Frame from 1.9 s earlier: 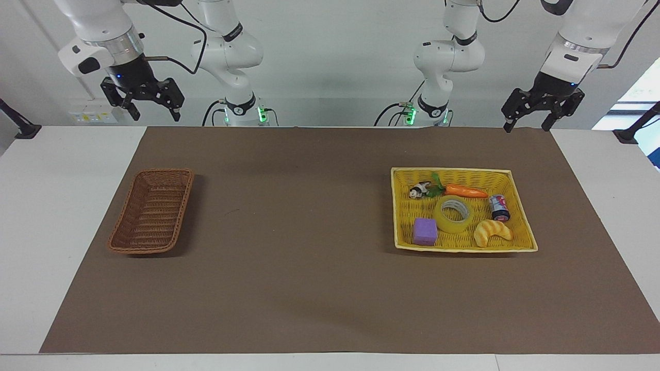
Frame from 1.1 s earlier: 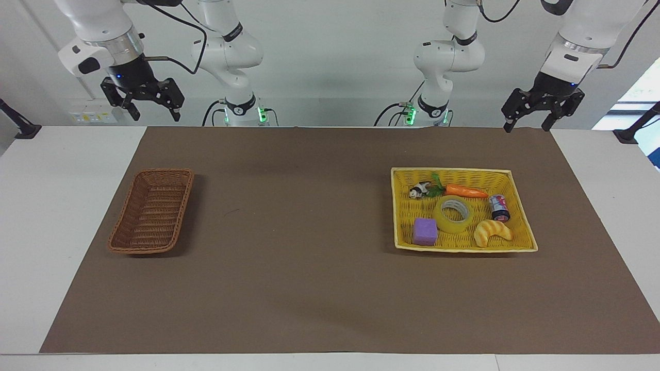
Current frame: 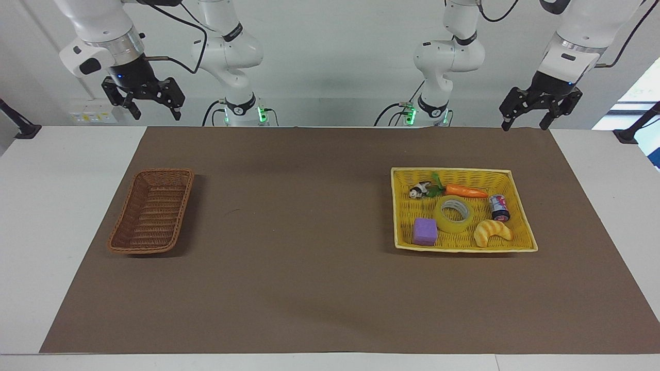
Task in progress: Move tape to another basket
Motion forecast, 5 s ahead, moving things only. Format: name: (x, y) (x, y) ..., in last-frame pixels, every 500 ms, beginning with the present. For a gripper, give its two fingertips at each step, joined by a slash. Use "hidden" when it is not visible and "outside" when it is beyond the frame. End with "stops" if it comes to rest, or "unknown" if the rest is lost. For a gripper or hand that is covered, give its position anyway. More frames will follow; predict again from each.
yellow tape roll: (454, 213) (454, 213) (454, 213) (454, 213) (454, 213) (455, 213) (455, 213) (469, 202) (418, 186) (356, 173) (321, 157)
robot's left gripper: (507, 129)/(542, 127) (503, 130)/(538, 129) (485, 157)/(518, 156) (469, 189)/(497, 188) (467, 209)/(484, 208) (465, 213)/(477, 212) (469, 213)/(475, 212) (490, 193)/(496, 192) (429, 186)/(435, 186) (361, 170)/(366, 171) (335, 157)/(340, 158)
robot's right gripper: (140, 117)/(177, 118) (142, 112)/(179, 113) (139, 116)/(177, 116) (139, 119)/(176, 120) (139, 125)/(177, 125) (140, 126)/(179, 126) (141, 126)/(179, 126) (165, 128)/(200, 123) (239, 127)/(269, 123) (281, 134)/(307, 129) (289, 143)/(316, 135)

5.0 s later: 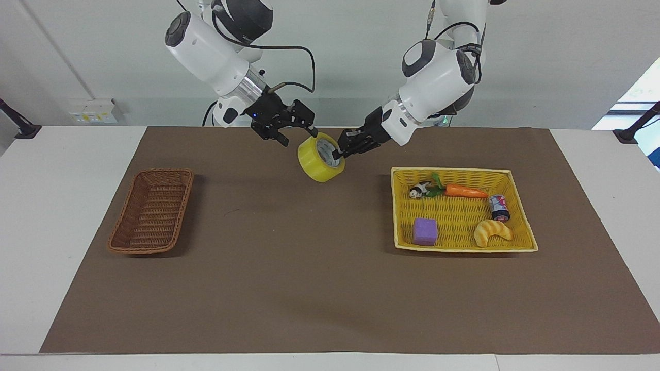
yellow tape roll: (321, 157) (311, 151) (306, 147) (305, 145) (299, 141) (293, 137) (207, 135) (160, 154) (151, 175) (152, 193) (154, 201)
robot's left gripper: (335, 157)/(340, 158) (322, 147)/(327, 147) (321, 145)/(325, 146) (318, 143)/(323, 143) (314, 139)/(336, 143) (371, 159)/(394, 159) (443, 170)/(477, 167) (497, 125)/(535, 122) (498, 115)/(536, 114) stops
robot's right gripper: (289, 143)/(316, 135) (289, 146)/(314, 137) (295, 148)/(310, 143) (295, 146)/(307, 142) (296, 144)/(296, 144) (281, 142)/(281, 142) (188, 139)/(188, 139) (150, 161)/(150, 161) (144, 182)/(144, 182) (147, 198)/(147, 198) (149, 204)/(151, 203)

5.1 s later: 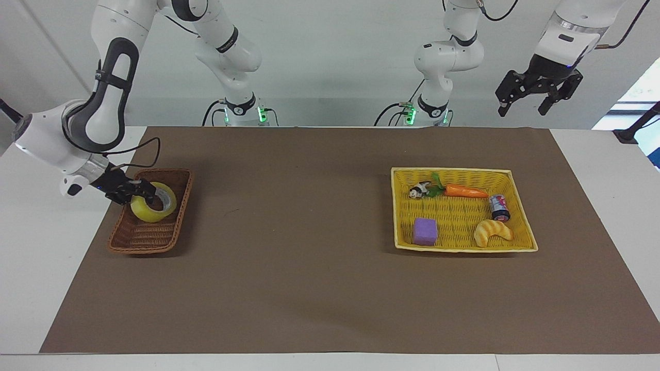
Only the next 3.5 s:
robot's right gripper: (148, 205)/(153, 203) (135, 206)/(157, 200) (126, 213)/(153, 204) (125, 209)/(160, 202) (124, 175)/(160, 173) (117, 128)/(155, 125) (127, 113)/(163, 110) (123, 110)/(163, 110)

